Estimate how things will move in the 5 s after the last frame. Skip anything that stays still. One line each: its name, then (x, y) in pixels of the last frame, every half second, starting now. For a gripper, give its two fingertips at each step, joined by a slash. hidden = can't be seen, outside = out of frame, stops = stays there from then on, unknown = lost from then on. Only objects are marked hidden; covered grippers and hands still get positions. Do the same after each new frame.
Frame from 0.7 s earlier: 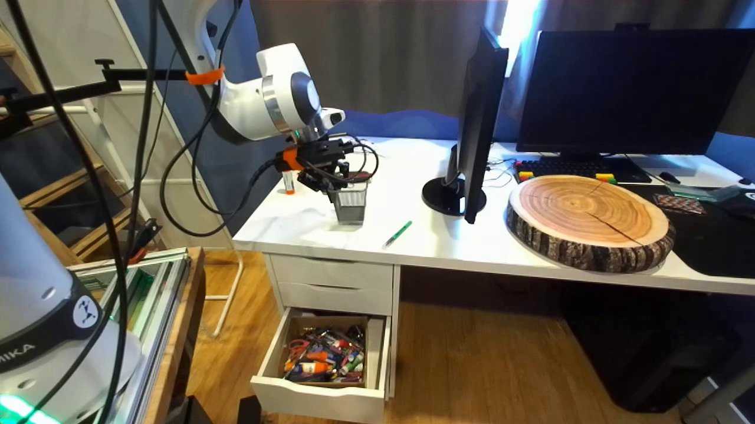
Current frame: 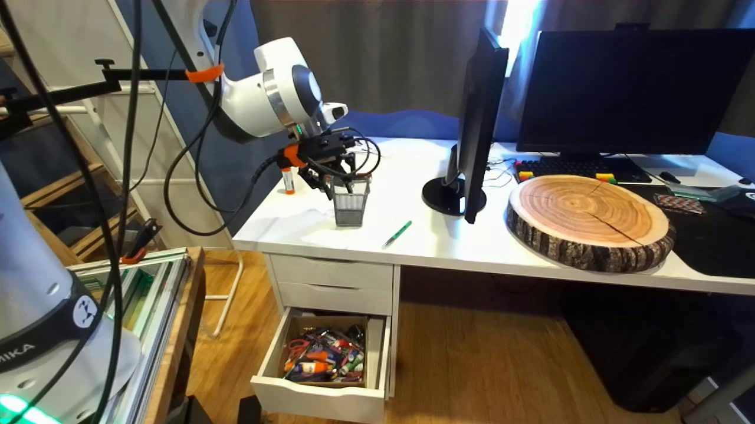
gripper: (350, 193)/(332, 197) (374, 175)/(342, 183) (381, 181)/(349, 188) (384, 177)/(352, 184) (415, 156)/(382, 162) (421, 186)/(389, 186) (423, 201)/(392, 197) (423, 213)/(394, 205) (419, 219)/(403, 214) (415, 224)/(405, 221) (411, 224)/(408, 223)

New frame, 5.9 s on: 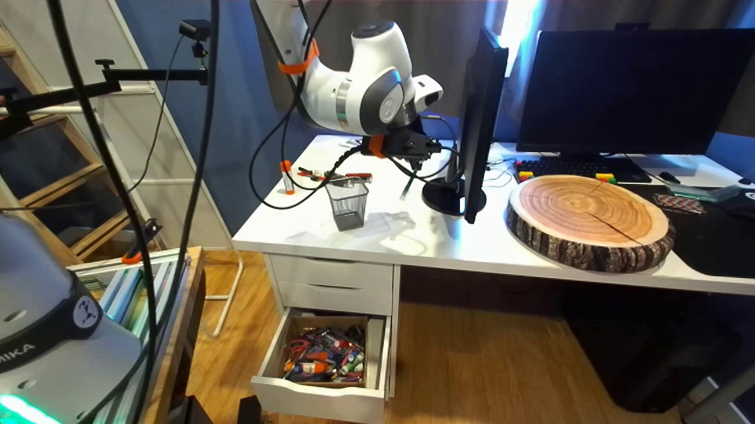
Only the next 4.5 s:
green pen: (409, 183) (384, 167) (368, 158) hidden hidden hidden hidden (349, 203) stops
gripper: (419, 167)/(415, 167) (393, 141)/(389, 141) (366, 129)/(362, 129) (348, 138)/(344, 137) (356, 149)/(352, 148) (366, 158)/(351, 157) (379, 152)/(347, 149) (370, 142)/(336, 139) (359, 148)/(325, 146) (361, 143)/(327, 143)

